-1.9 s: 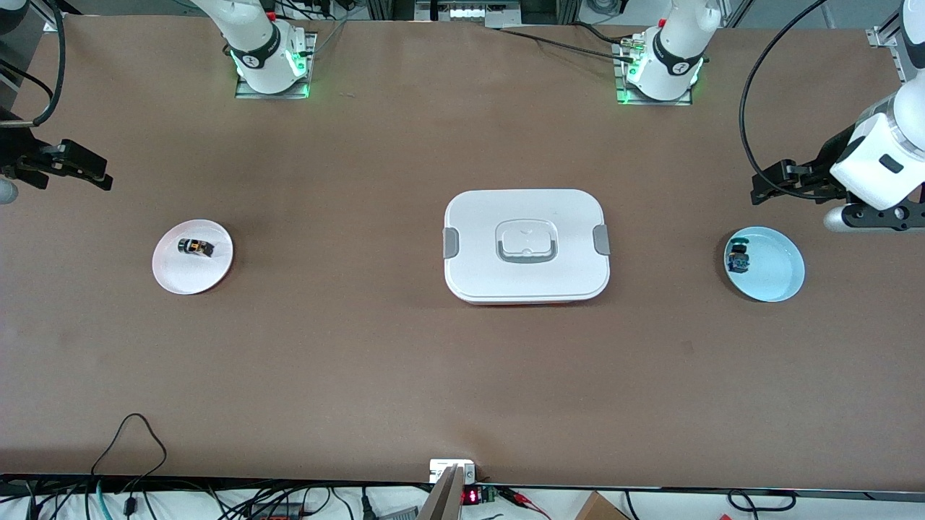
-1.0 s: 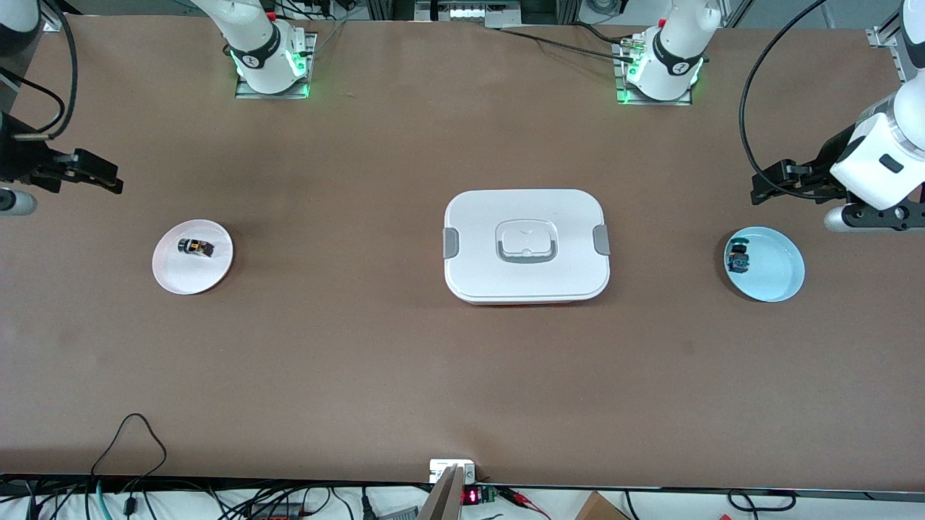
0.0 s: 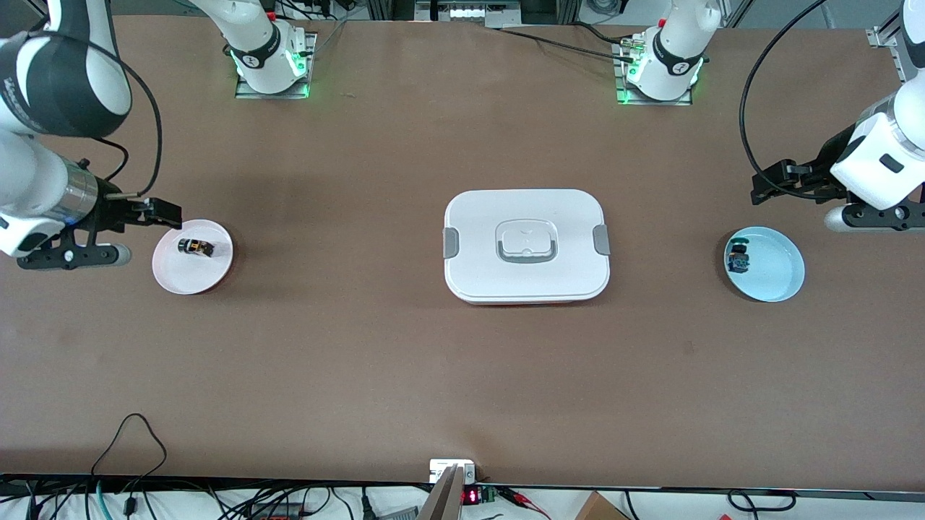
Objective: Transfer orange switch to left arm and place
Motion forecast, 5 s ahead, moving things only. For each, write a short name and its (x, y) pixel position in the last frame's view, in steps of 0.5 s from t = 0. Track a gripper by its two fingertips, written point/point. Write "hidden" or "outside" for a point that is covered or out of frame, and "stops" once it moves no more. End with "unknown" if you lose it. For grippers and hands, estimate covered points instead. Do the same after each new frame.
robot's right gripper: (124, 226)/(176, 223) (122, 248)/(169, 250) (142, 259)/(185, 261) (157, 257)/(197, 259) (163, 253)/(202, 255) (168, 250)/(206, 252) (171, 248)/(208, 251) (174, 247)/(210, 250) (175, 249)/(211, 251) (181, 249)/(212, 251) (183, 250)/(210, 251)

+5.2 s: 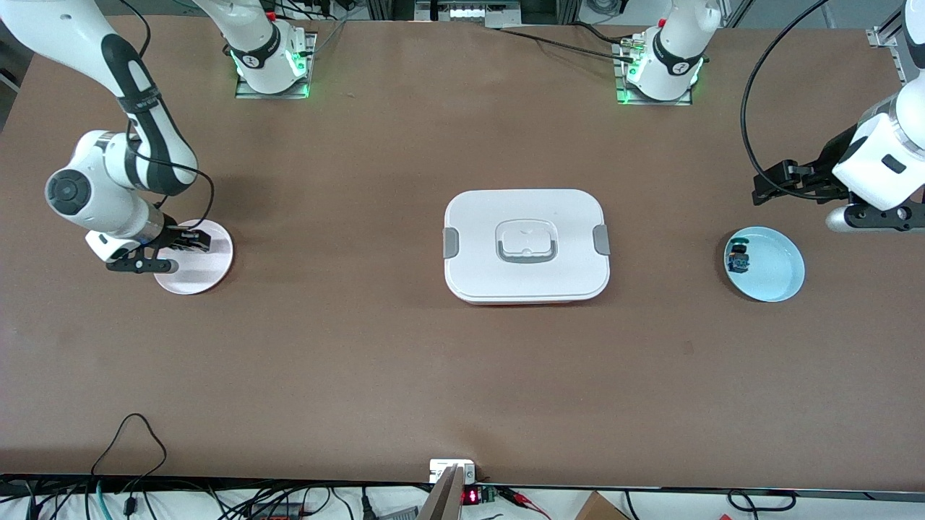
orange and black switch: (195, 243) (199, 242) (203, 242) (224, 235) (301, 206) (383, 172) (429, 151) (461, 156) (504, 155) (528, 157) (538, 160)
robot's left gripper: (756, 200)/(814, 199) (756, 200)/(814, 199) (756, 200)/(814, 199) (756, 200)/(814, 199) (753, 199)/(811, 199) (751, 199)/(809, 199) (741, 207)/(798, 208) (719, 195)/(765, 199) (710, 200)/(704, 200) (648, 210)/(642, 202) (591, 206)/(593, 197)
robot's right gripper: (176, 246)/(204, 247) (154, 248)/(186, 247) (151, 260)/(186, 255) (203, 254)/(239, 237) (291, 235)/(318, 201) (394, 188)/(410, 142) (437, 177)/(441, 129) (472, 180)/(472, 132) (534, 171)/(532, 122) (538, 185)/(539, 138) (549, 184)/(549, 138)

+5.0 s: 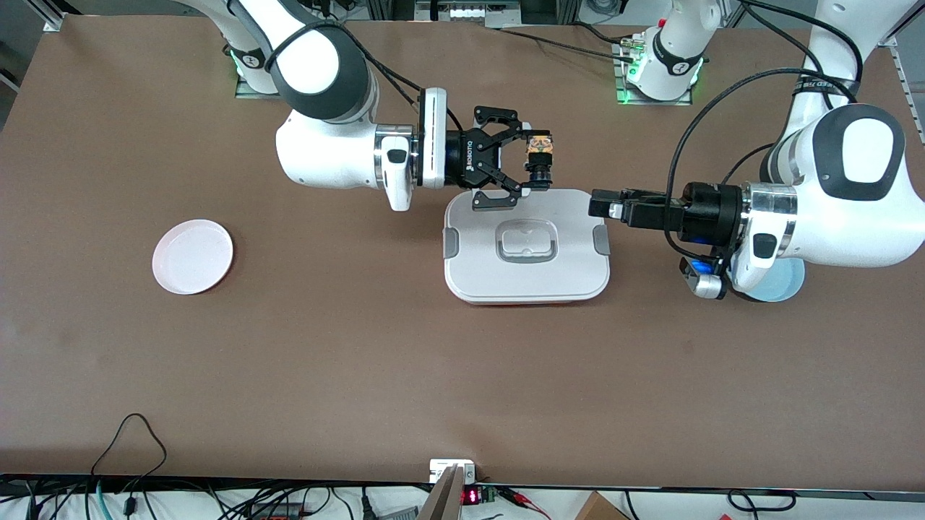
orange and black switch: (539, 160) (539, 160) (538, 162) (537, 165) (537, 165) (538, 165) (538, 165) (538, 165) (539, 166) (563, 175) (627, 192)
robot's left gripper: (590, 205)/(591, 197) (562, 188)/(571, 184) (552, 160)/(565, 164) (523, 159)/(540, 164) (525, 166)/(541, 169) (537, 172)/(550, 174) (532, 168)/(545, 171) (530, 168)/(538, 170) (532, 166)/(538, 168) (549, 173)/(553, 174) (631, 195)/(634, 194)

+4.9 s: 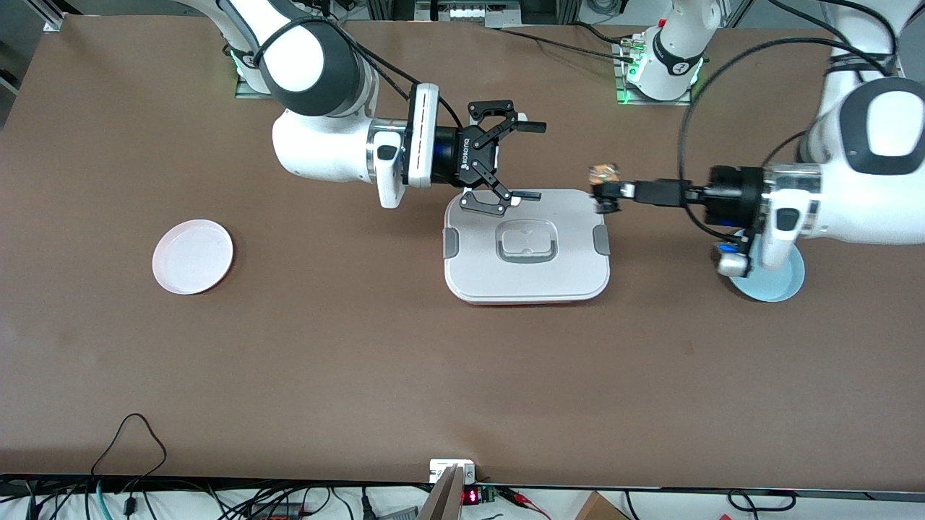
orange and black switch: (606, 188) (708, 207) (791, 232) (814, 263) (803, 269) (792, 268) (782, 266) stops
robot's left gripper: (604, 188)/(607, 188) (714, 212)/(721, 211) (784, 233)/(799, 232) (807, 265)/(823, 266) (797, 271)/(813, 271) (781, 268)/(796, 269) (774, 268)/(797, 269) (786, 276)/(828, 277) (815, 288)/(865, 289) (824, 273)/(879, 277) (815, 264)/(872, 271)
robot's right gripper: (541, 194)/(546, 130) (503, 221)/(512, 159) (440, 232)/(441, 173) (368, 231)/(362, 176) (321, 223)/(326, 173) (291, 213)/(313, 180) (228, 220)/(266, 200) (127, 229)/(180, 215) (84, 225)/(139, 226) (69, 208)/(125, 210) (78, 203)/(132, 205)

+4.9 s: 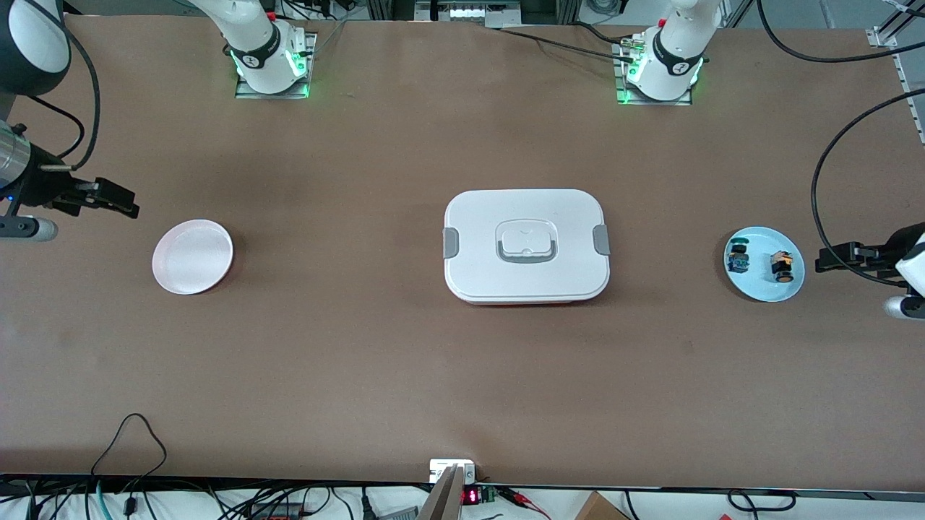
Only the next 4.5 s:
robot's left gripper: (818, 266)/(875, 272) (805, 238)/(864, 248) (783, 201)/(846, 211) (793, 185)/(848, 189) (784, 181)/(839, 184) (770, 189)/(826, 193) (770, 191)/(826, 195) (772, 195)/(827, 198) (797, 197)/(858, 197) (789, 216)/(847, 215)
robot's right gripper: (80, 210)/(133, 212) (67, 182)/(122, 184) (68, 185)/(123, 187) (64, 185)/(120, 187) (66, 185)/(123, 186) (72, 182)/(128, 182) stops

